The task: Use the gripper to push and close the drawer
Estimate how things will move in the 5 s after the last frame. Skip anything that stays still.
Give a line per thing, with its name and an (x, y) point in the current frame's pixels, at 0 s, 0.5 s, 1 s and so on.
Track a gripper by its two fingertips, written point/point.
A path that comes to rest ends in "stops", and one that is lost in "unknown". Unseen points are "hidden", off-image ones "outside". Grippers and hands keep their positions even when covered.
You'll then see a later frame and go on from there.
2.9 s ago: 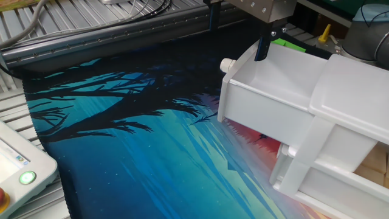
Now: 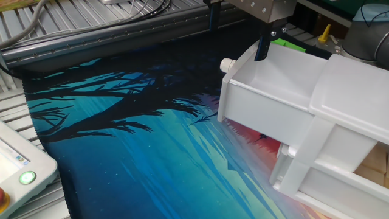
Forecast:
black two-finger gripper: (213, 30)/(260, 60) (213, 30)/(260, 60) (213, 30)/(260, 60) (215, 33)/(256, 62) (218, 36)/(252, 61) (219, 32)/(249, 52) (221, 27)/(237, 36) (209, 19)/(217, 23) (208, 25)/(214, 27) (210, 34)/(216, 36) (213, 44)/(219, 46)

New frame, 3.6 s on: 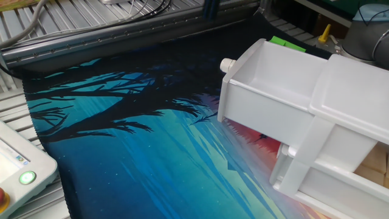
black two-finger gripper: (207, 17)/(213, 20) (209, 27)/(215, 29) (211, 36)/(216, 38) (214, 45)/(220, 46) (217, 47)/(222, 48) (216, 48)/(221, 49) (211, 51)/(216, 53) (203, 55)/(208, 57) (201, 58)/(206, 60) (207, 60)/(212, 62) (205, 60)/(210, 62)

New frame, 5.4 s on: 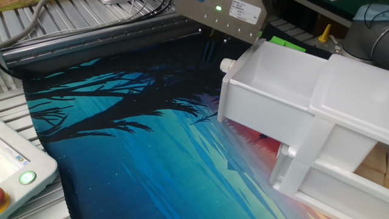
white plastic drawer: (300, 105) (301, 105) (303, 105) (303, 105) (304, 105) (312, 109) (322, 113) (329, 116) (334, 118) (339, 120) (344, 122)
black two-finger gripper: (204, 61)/(209, 63) (211, 64)/(217, 66) (216, 67)/(221, 68) (220, 69)/(226, 70) (227, 72)/(232, 73) (235, 76)/(241, 77) (244, 79)/(250, 80) (251, 82)/(257, 83) (255, 85)/(261, 86) (260, 86)/(266, 87) (265, 87)/(271, 88)

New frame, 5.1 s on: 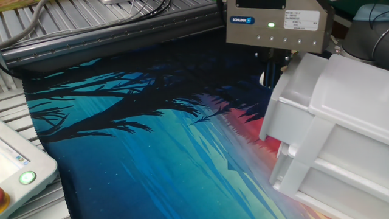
white plastic drawer: (345, 122) (351, 125) (359, 128) (367, 131) (374, 134) (378, 135) stops
black two-finger gripper: (266, 87)/(272, 88) (271, 89)/(277, 91) (277, 92)/(283, 94) (283, 96)/(289, 97) (290, 100)/(296, 101) (289, 99)/(295, 100) (283, 92)/(289, 94) (278, 88)/(284, 89) (247, 59)/(252, 61) (227, 47)/(232, 49) (217, 43)/(222, 44)

